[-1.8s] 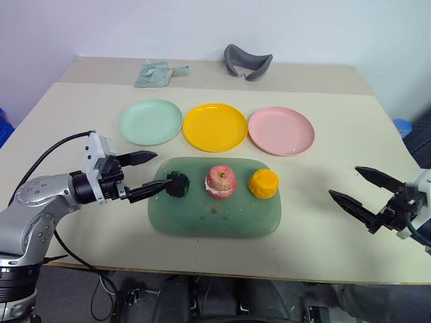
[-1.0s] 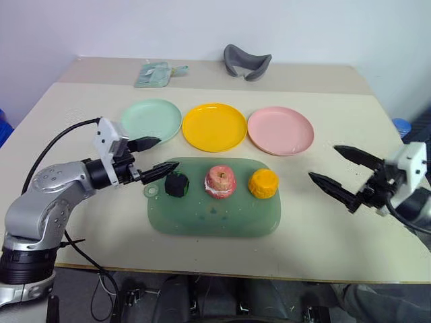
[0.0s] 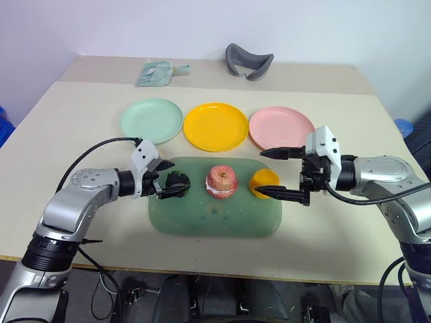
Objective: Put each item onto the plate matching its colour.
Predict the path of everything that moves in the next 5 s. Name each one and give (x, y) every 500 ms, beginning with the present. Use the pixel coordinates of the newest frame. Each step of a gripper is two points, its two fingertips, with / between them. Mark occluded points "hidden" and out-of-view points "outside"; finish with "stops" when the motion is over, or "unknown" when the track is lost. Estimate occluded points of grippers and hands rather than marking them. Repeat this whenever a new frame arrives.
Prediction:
dark green toy fruit: (178, 184) (178, 181) (174, 171) (161, 150) (149, 129) (144, 122) stops
left gripper: (175, 164)/(191, 186) (179, 169)/(190, 185) (175, 163)/(185, 173) (159, 143)/(174, 148) (143, 124)/(162, 122) (159, 115)/(181, 121) (179, 138)/(194, 161) (176, 159)/(183, 191) (172, 163)/(178, 195) stops
right gripper: (259, 153)/(253, 188) (260, 148)/(252, 182) (259, 137)/(248, 170) (258, 119)/(241, 149) (257, 101)/(234, 128) (258, 104)/(235, 129) (245, 128)/(227, 155) (233, 149)/(219, 175) (230, 161)/(218, 187) (231, 165)/(219, 190) (230, 149)/(219, 172)

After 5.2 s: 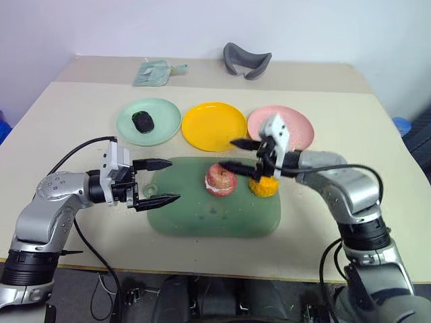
pink-red apple: (221, 180) (221, 180) (221, 180) (221, 180) (227, 153) (232, 126) (254, 109) (268, 114) (283, 120) stops
left gripper: (173, 164)/(181, 196) (174, 164)/(182, 197) (175, 165)/(183, 197) (175, 166)/(184, 199) (176, 161)/(186, 192) (177, 155)/(189, 186) (174, 140)/(190, 167) (176, 135)/(193, 160) (177, 130)/(195, 153) (181, 130)/(199, 154) (182, 129)/(200, 153)
right gripper: (230, 141)/(218, 164) (230, 149)/(219, 172) (230, 157)/(219, 181) (230, 163)/(220, 188) (236, 138)/(226, 158) (242, 113)/(231, 128) (263, 101)/(250, 110) (275, 119)/(260, 131) (288, 138)/(270, 151) (281, 161)/(264, 175) (271, 171)/(256, 187)

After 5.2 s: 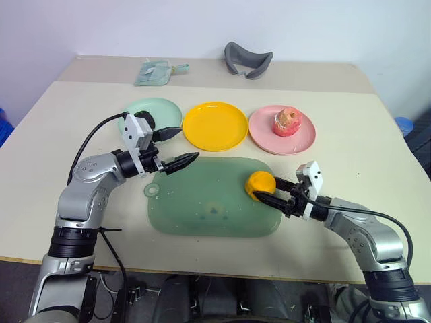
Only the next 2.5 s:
yellow-orange toy fruit: (261, 186) (240, 139) (222, 116) (216, 124) (216, 127) (216, 128)
left gripper: (182, 129)/(200, 153) (164, 125)/(186, 143) (146, 126)/(172, 136) (146, 138)/(173, 148) (154, 145)/(179, 159) (161, 149)/(184, 169)
right gripper: (267, 176)/(253, 192) (247, 131)/(230, 145) (231, 109)/(211, 121) (227, 107)/(206, 120) (270, 129)/(246, 143) (323, 155)/(296, 171)

